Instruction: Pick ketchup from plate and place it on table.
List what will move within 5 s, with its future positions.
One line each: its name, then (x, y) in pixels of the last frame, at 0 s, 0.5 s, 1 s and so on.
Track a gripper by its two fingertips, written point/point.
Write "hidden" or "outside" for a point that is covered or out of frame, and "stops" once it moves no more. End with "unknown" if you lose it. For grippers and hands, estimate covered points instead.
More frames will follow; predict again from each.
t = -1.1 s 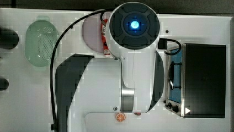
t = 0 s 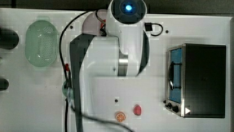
red ketchup bottle: (106, 38) (106, 38) (106, 38) (106, 38) (106, 38) (105, 37) (104, 37) (112, 44) (120, 51) hidden hidden
gripper: (126, 50)/(108, 38) (122, 51)/(106, 45) (119, 38)/(103, 35) (116, 35)/(101, 33) (114, 37)/(99, 36) (111, 37)/(101, 36) (112, 35)/(101, 34) (116, 29)/(103, 27) (131, 38)/(117, 33) (133, 66)/(121, 61) (130, 82)/(119, 78)

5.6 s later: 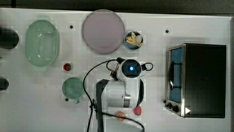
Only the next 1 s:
gripper: (131, 82)/(117, 77) (138, 68)/(121, 56) (143, 80)/(124, 60)

